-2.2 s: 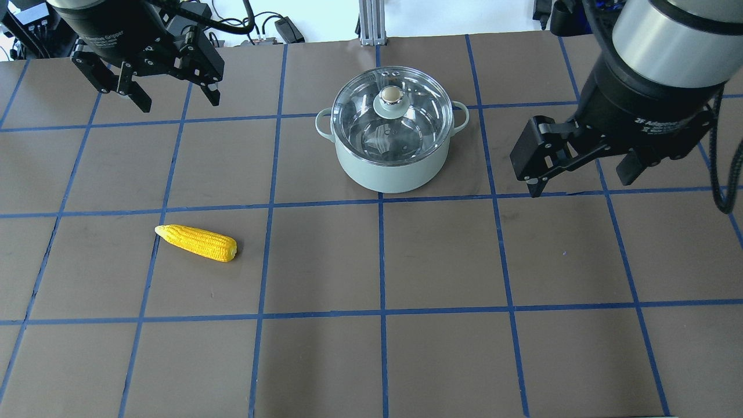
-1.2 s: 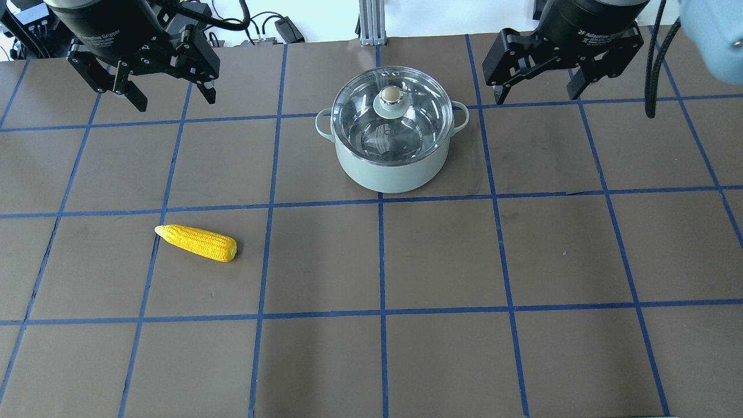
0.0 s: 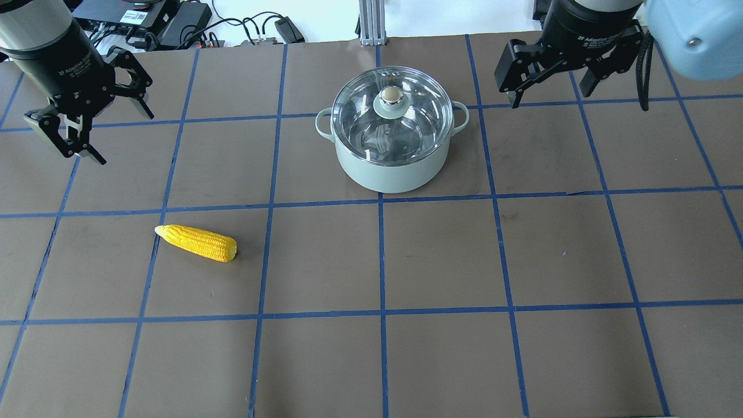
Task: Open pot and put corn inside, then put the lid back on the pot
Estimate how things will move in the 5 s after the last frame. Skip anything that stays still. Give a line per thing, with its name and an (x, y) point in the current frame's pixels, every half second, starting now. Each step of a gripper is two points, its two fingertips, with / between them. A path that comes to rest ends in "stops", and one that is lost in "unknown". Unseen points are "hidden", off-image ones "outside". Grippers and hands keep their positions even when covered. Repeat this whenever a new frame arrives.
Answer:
yellow corn cob: (197, 243) (197, 243) (197, 243) (197, 243) (197, 243) (197, 243) (197, 243) (197, 245) (194, 242) (190, 211) (187, 171)
glass pot lid: (391, 114) (391, 114) (391, 114) (391, 114) (391, 114) (391, 114) (391, 114) (391, 114) (392, 114) (400, 103) (415, 90)
robot's left gripper: (102, 161)/(146, 120) (127, 184)/(157, 142) (138, 215)/(161, 174) (151, 234)/(175, 196) (169, 258)/(195, 223) (176, 257)/(199, 223) (182, 259)/(204, 224) (188, 256)/(204, 232) (191, 248)/(199, 235) (175, 208)/(181, 198) (186, 163)/(190, 152)
robot's right gripper: (514, 101)/(579, 91) (513, 111)/(578, 101) (499, 97)/(561, 90) (430, 71)/(482, 66) (392, 74)/(440, 74) (369, 98)/(415, 95) (374, 102)/(414, 98) (378, 102)/(413, 99) (383, 103)/(407, 100) (382, 89)/(406, 87) (409, 71)/(439, 69)

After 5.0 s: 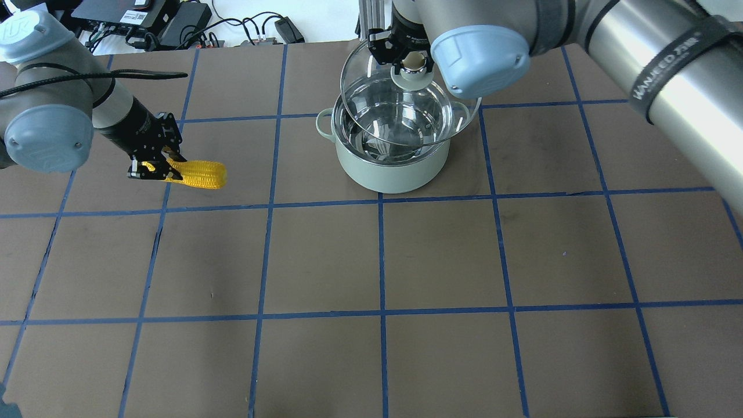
yellow corn cob: (186, 173) (232, 107) (299, 77) (338, 78) (384, 90) (391, 98) (394, 120) (395, 127) stops
glass pot lid: (411, 89) (516, 107) (520, 114) (520, 114) (520, 114) (520, 114) (520, 114) (517, 108) (486, 98) (430, 95) (405, 100)
robot's left gripper: (185, 165)/(189, 154) (221, 116)/(223, 104) (292, 85)/(292, 72) (344, 84)/(344, 71) (380, 94)/(380, 82) (388, 100)/(387, 88) (382, 105)/(380, 79) (378, 101)/(376, 65) (351, 79)/(352, 38) (246, 68)/(246, 26) (159, 79)/(181, 32)
robot's right gripper: (406, 71)/(435, 68) (494, 82)/(529, 79) (504, 91)/(540, 88) (504, 91)/(540, 89) (505, 91)/(540, 88) (505, 91)/(540, 88) (504, 91)/(540, 88) (504, 89)/(539, 86) (495, 77)/(529, 75) (416, 76)/(445, 75) (374, 94)/(400, 91)

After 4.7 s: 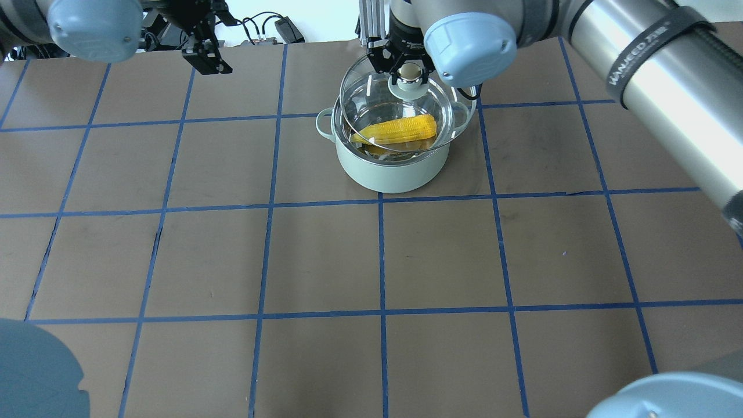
glass pot lid: (407, 99) (403, 102) (399, 106) (396, 108) stops
robot's left gripper: (200, 71)/(208, 26) (139, 84)/(172, 38) (120, 110)/(165, 71) (119, 135)/(176, 107) (130, 133)/(190, 117) (138, 132)/(197, 123) (146, 133)/(205, 126) stops
robot's right gripper: (389, 85)/(416, 84) (374, 91)/(399, 87) (388, 84)/(412, 82) (387, 93)/(411, 91) (383, 98)/(408, 95) stops

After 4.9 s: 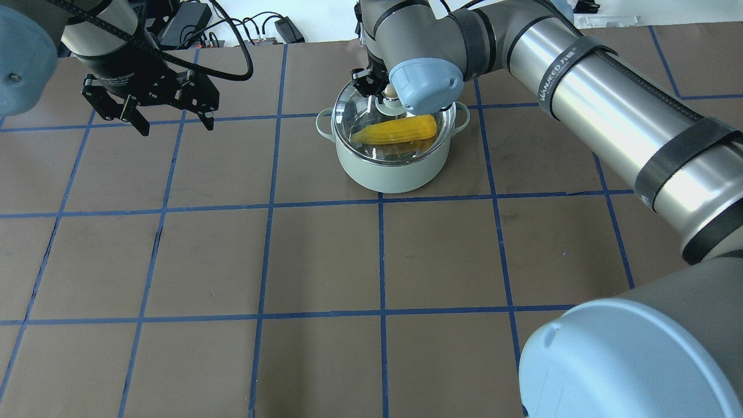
robot's right gripper: (383, 101)/(407, 96) (383, 100)/(407, 96) (383, 98)/(407, 93) (384, 100)/(407, 96) (380, 100)/(404, 97) (381, 102)/(405, 99) (382, 103)/(406, 100) (382, 106)/(406, 103) (380, 104)/(411, 99) (391, 88)/(440, 80) (462, 103)/(522, 99)

